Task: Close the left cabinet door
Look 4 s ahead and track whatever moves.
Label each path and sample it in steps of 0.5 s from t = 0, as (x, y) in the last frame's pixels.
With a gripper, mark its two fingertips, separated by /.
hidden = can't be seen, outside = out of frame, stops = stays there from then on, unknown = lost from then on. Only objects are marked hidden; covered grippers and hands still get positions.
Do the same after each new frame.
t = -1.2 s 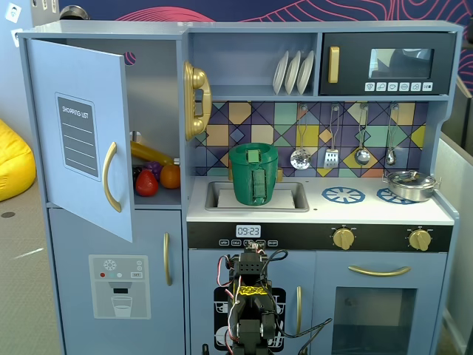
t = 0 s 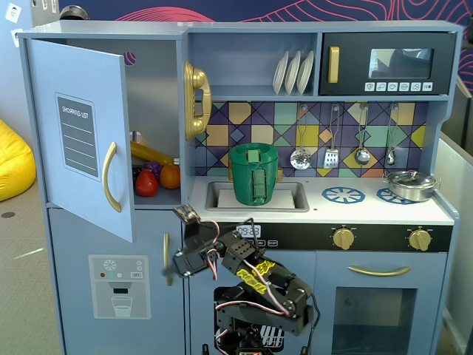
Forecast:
blue cabinet door with shopping list: (81, 133) (82, 133) (83, 133) (93, 129) (103, 125) (107, 121) stops
gripper: (175, 279)/(175, 279) (124, 248)/(123, 249) (91, 206)/(91, 206) (104, 190)/(104, 190) (154, 177)/(154, 177) (153, 190)/(153, 190) (220, 256)/(220, 256) (259, 326)/(258, 326) (259, 333)/(259, 333)

